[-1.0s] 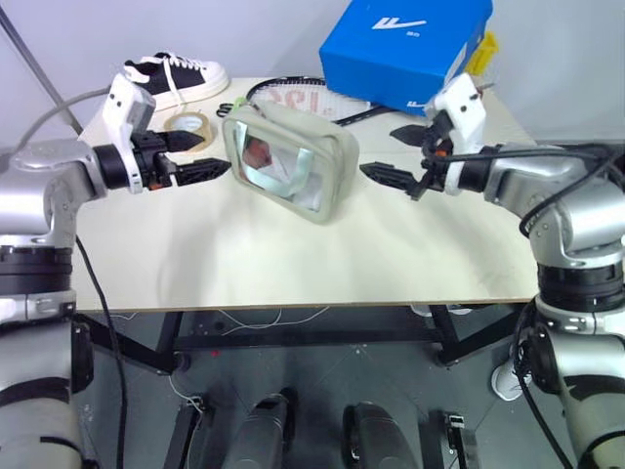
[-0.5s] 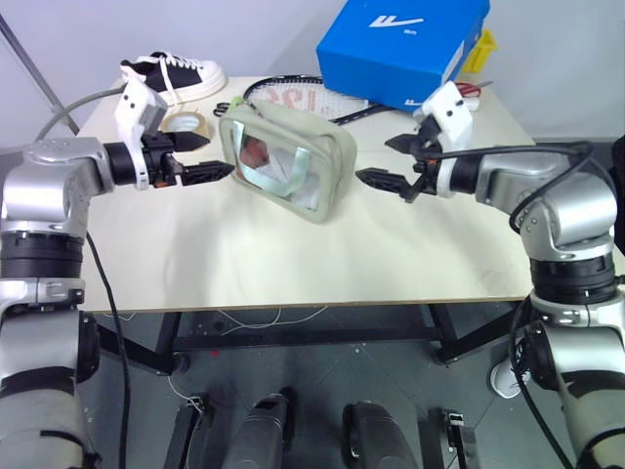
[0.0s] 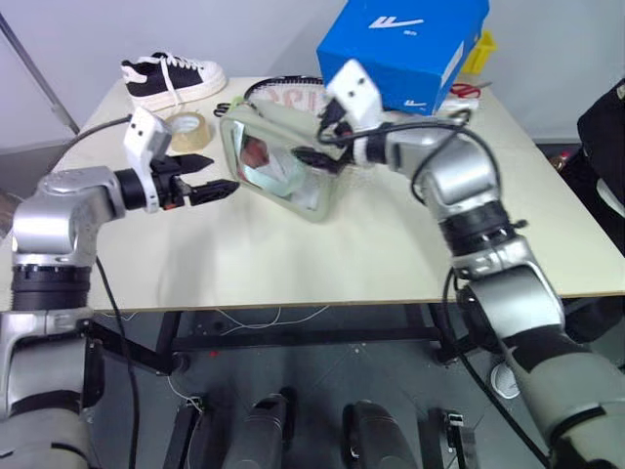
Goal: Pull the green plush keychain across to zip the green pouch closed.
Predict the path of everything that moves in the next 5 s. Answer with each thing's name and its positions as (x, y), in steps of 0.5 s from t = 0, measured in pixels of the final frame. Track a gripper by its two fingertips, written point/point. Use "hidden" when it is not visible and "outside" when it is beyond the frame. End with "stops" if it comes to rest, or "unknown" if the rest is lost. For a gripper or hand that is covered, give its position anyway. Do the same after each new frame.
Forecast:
green pouch with clear window: (289, 160) (282, 159) (319, 191) (332, 201) (333, 202) (326, 215) (312, 241) (319, 245) stops
green plush keychain: (238, 111) (232, 112) (245, 164) (252, 177) (253, 178) (243, 187) (225, 209) (228, 216) (228, 212) (250, 170) (257, 200)
left gripper: (215, 161)/(240, 185) (218, 162)/(245, 188) (201, 154)/(227, 179) (206, 158)/(231, 182) (209, 157)/(233, 182) (200, 158)/(224, 183) (183, 163)/(207, 188) (216, 205)/(223, 234) (231, 203)/(236, 229) (249, 169)/(257, 178) (258, 196)/(263, 213)
right gripper: (311, 121)/(290, 150) (304, 147)/(298, 156) (361, 171)/(356, 180) (379, 163)/(374, 187) (352, 171)/(349, 195) (339, 190)/(336, 197) (326, 213)/(322, 220) (333, 226)/(330, 232) (333, 225)/(330, 231) stops

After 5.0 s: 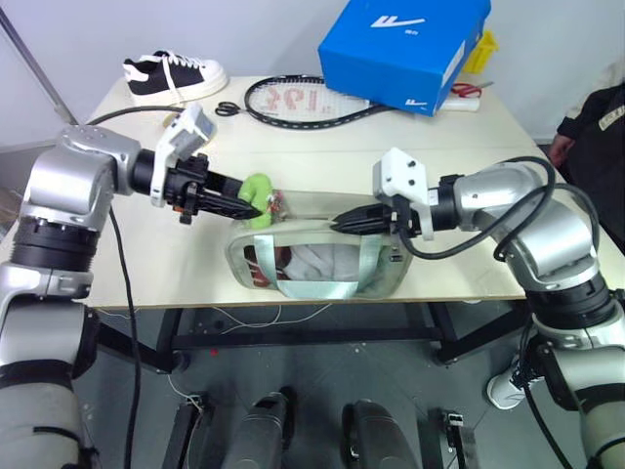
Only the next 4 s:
green pouch with clear window: (319, 244) (319, 242) (320, 241) (321, 240) (321, 239) (322, 239) (321, 231) (316, 211) (318, 233)
green plush keychain: (257, 200) (274, 191) (278, 189) (278, 188) (280, 187) (287, 186) (363, 139) (426, 158) (411, 245)
left gripper: (258, 196)/(263, 213) (225, 221)/(224, 249) (234, 226)/(237, 251) (241, 225)/(244, 239) (247, 225)/(250, 230) (249, 226)/(252, 231) (246, 218)/(249, 223) (243, 203)/(246, 206) (246, 217)/(249, 220)
right gripper: (332, 221)/(329, 227) (331, 213)/(328, 219) (320, 197)/(314, 207) (301, 171)/(292, 189) (292, 155)/(277, 179) (292, 176)/(290, 185) (370, 132)/(367, 139) (433, 152)/(430, 159) (403, 244)/(399, 252)

